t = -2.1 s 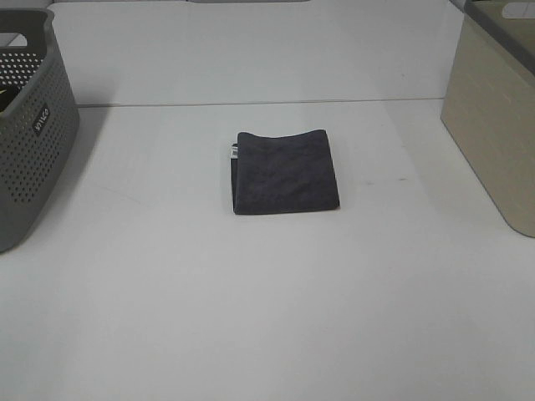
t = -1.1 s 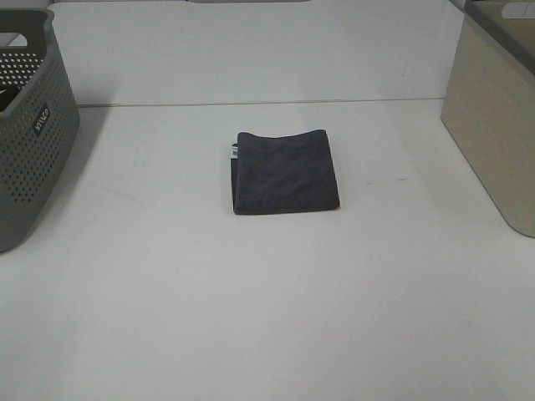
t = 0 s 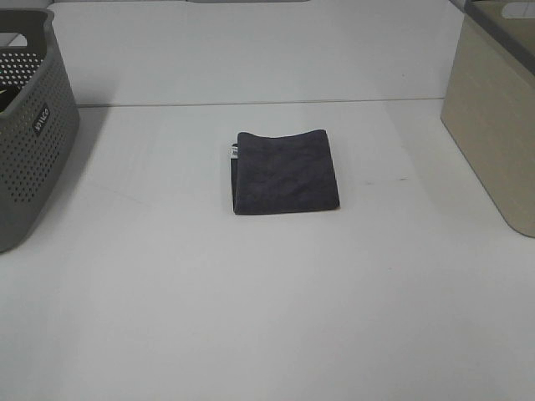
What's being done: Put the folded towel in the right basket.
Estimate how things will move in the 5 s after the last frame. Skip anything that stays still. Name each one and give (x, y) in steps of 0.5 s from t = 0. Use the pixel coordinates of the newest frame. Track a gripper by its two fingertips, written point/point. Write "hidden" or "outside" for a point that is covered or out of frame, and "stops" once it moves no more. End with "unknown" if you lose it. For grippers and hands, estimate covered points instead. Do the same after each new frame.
black robot gripper: outside outside outside outside outside (473, 33)/(532, 46) (404, 63)/(456, 73) (331, 106)/(374, 114) (321, 142)/(359, 154) (315, 165)/(344, 173) (314, 169)/(331, 166)

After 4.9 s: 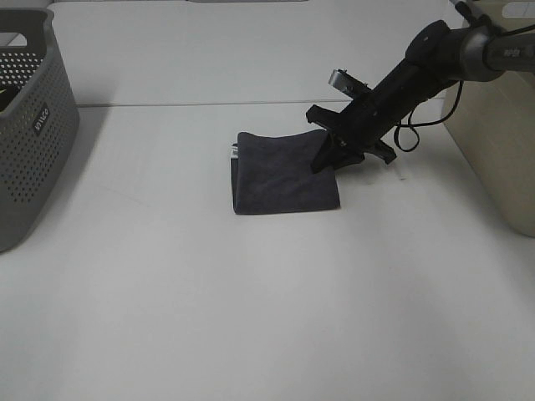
folded dark gray towel: (285, 172) (291, 166) (334, 102) (432, 27) hidden hidden hidden hidden hidden hidden hidden
black robot gripper: (314, 171)/(331, 169) (315, 153)/(328, 151) (343, 66)/(354, 64) outside outside outside outside outside outside outside outside

